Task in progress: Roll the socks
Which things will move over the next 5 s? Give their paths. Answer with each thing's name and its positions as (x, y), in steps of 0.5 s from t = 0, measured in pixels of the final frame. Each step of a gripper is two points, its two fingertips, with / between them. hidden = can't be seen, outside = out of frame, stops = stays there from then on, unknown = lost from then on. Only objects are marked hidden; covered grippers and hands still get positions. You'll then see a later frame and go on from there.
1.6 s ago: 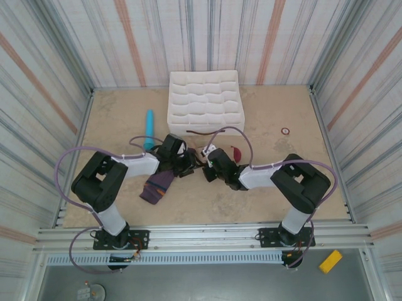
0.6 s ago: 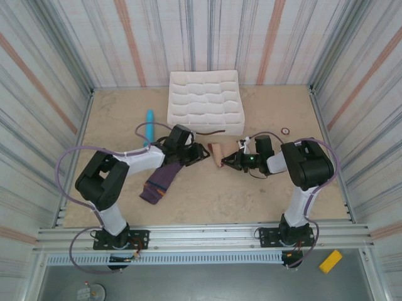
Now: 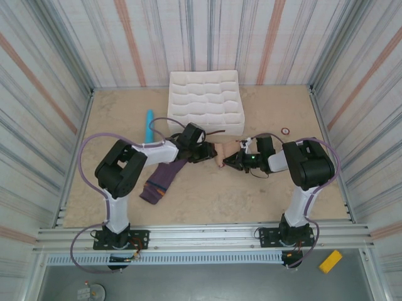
tan sock with red toe: (228, 153) (228, 153) (229, 153) (228, 154) (223, 160) (221, 161) (221, 159) (222, 158) (223, 157) (225, 156) (227, 156)
robot's left gripper: (207, 157)/(216, 154) (209, 154)/(221, 150) (215, 153)/(223, 149) (215, 154)/(218, 153) (206, 163)/(209, 162) (206, 165)/(208, 164) (204, 166)/(209, 163) (199, 166)/(210, 159) (198, 165)/(208, 158) (205, 161)/(216, 156) (212, 158)/(220, 155)
robot's right gripper: (224, 162)/(225, 162) (224, 162)/(225, 162) (224, 162)/(225, 162) (227, 162)/(231, 164) (211, 172)/(220, 168) (208, 175)/(217, 169) (210, 171)/(211, 170) (215, 167)/(217, 166) (222, 163)/(224, 164) stops

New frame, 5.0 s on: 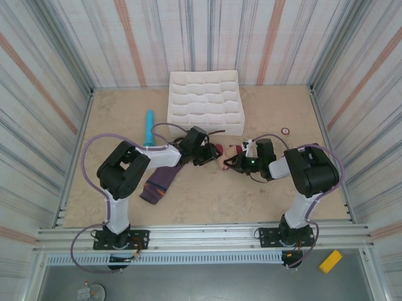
tan sock with red toe: (227, 156) (226, 157) (225, 158) (220, 161) (214, 164) (212, 163) (214, 162) (220, 161) (222, 161) (223, 161) (220, 163)
robot's left gripper: (212, 158)/(220, 155) (219, 155)/(221, 155) (213, 158)/(214, 157) (204, 167)/(205, 166) (201, 169)/(203, 168) (195, 170)/(202, 166) (192, 170)/(201, 164) (198, 169)/(208, 164) (209, 164)/(217, 159) (216, 161)/(220, 159) (211, 163)/(214, 161)
robot's right gripper: (225, 163)/(226, 164) (226, 162)/(228, 164) (222, 166)/(234, 168) (207, 177)/(221, 168) (204, 175)/(215, 168) (207, 172)/(209, 170) (214, 167)/(216, 166) (219, 166)/(221, 166) (222, 165)/(224, 166) (223, 164)/(224, 165) (221, 164)/(228, 167)

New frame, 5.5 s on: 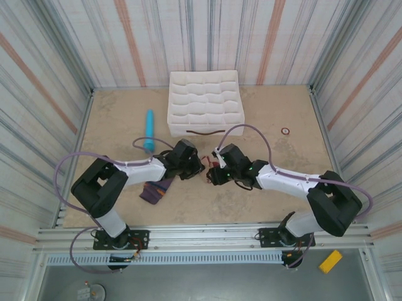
tan sock with red toe: (212, 168) (211, 167) (211, 165) (214, 164) (217, 165) (219, 165) (219, 166) (219, 165) (218, 164) stops
robot's left gripper: (200, 169)/(204, 168) (199, 171)/(202, 169) (193, 171)/(203, 165) (199, 171)/(209, 165) (210, 165)/(216, 162) (214, 163)/(217, 162) (213, 164)/(217, 163) (213, 165)/(217, 163) (210, 165)/(219, 161) (211, 165)/(219, 161) (216, 158)/(222, 155)
robot's right gripper: (208, 175)/(220, 170) (203, 177)/(211, 173) (208, 171)/(210, 171) (215, 168)/(216, 169) (218, 168)/(218, 169) (220, 166)/(223, 170) (222, 162)/(231, 166) (217, 168)/(223, 170) (217, 167)/(219, 168) (219, 166)/(221, 166) (218, 161)/(220, 161)

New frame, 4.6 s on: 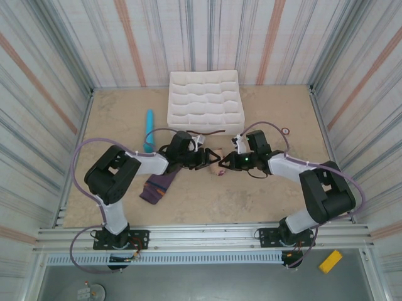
tan sock with red toe: (218, 162) (218, 161) (217, 159) (218, 148) (217, 132) (215, 117) (216, 110) (218, 109) (220, 107) (230, 110) (232, 113)
white divided organizer box: (206, 104) (206, 104) (206, 104) (206, 104) (206, 104) (206, 104) (211, 104) (222, 105) (234, 106) (234, 119) (234, 122)
robot's left gripper: (212, 163)/(220, 159) (216, 158)/(222, 155) (218, 157)/(221, 155) (218, 153)/(221, 151) (216, 128)/(219, 128) (216, 113)/(219, 114) (215, 106)/(218, 108) (216, 105)/(219, 107) (221, 105)/(224, 108) (233, 108)/(235, 111) (233, 110)/(235, 113)
robot's right gripper: (219, 164)/(221, 164) (218, 161)/(220, 161) (218, 161)/(220, 161) (220, 154)/(230, 155) (230, 150)/(241, 153) (241, 132)/(251, 137) (242, 120)/(248, 123) (247, 120)/(247, 120) (266, 129)/(266, 129) (268, 146)/(269, 146) (269, 148)/(269, 148)

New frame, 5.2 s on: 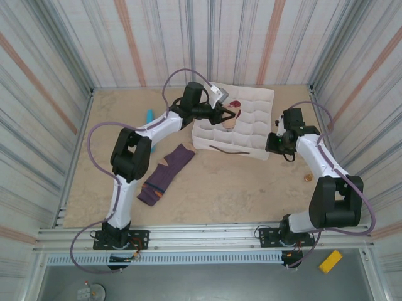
tan sock with red toe: (231, 115) (227, 117) (226, 119) (226, 121) (224, 125) (224, 122) (218, 113) (214, 109) (210, 106) stops
purple striped sock: (166, 174) (166, 174) (166, 174) (166, 174) (166, 174) (166, 174) (166, 174) (166, 174) (166, 174) (172, 174) (187, 173)
white divided organizer box: (234, 122) (233, 120) (232, 119) (232, 119) (232, 119) (231, 117) (226, 106) (222, 103) (218, 101) stops
robot's left gripper: (232, 112)/(234, 115) (228, 114)/(230, 117) (227, 118)/(229, 121) (226, 121)/(228, 125) (224, 118)/(229, 130) (220, 105)/(229, 119) (200, 93)/(214, 103) (182, 127)/(198, 130) (168, 158)/(184, 157) (169, 174)/(184, 171) (197, 174)/(211, 171)
robot's right gripper: (269, 148)/(269, 148) (269, 147)/(269, 147) (269, 145)/(270, 145) (269, 145)/(270, 145) (270, 145)/(270, 145) (269, 140)/(269, 140) (265, 122)/(265, 122) (249, 106)/(262, 110) (232, 120)/(252, 123) (224, 147)/(246, 147) (227, 160)/(249, 158)

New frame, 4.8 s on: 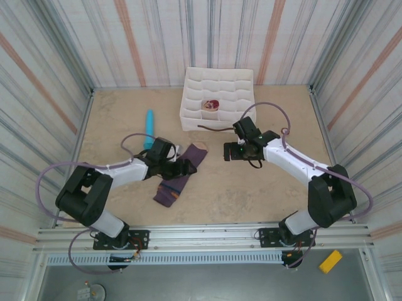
purple striped sock: (180, 174) (197, 172) (210, 171) (210, 171) (210, 171) (210, 170) (211, 169) (212, 169) (212, 168) (214, 166) (217, 162)
robot's left gripper: (182, 175)/(196, 171) (211, 170)/(225, 167) (192, 159)/(209, 154) (176, 185)/(185, 181) (181, 196)/(187, 192) (187, 193)/(188, 192) (188, 192)/(188, 192) (188, 193)/(188, 193) (188, 192)/(189, 191) (191, 186)/(191, 185) (186, 181)/(194, 175)
robot's right gripper: (225, 155)/(247, 154) (226, 170)/(246, 165) (211, 193)/(224, 182) (199, 198)/(209, 186) (197, 198)/(207, 186) (197, 199)/(207, 187) (197, 204)/(206, 191) (195, 200)/(203, 189) (197, 195)/(200, 191) (198, 192)/(199, 191) (203, 185)/(204, 184)

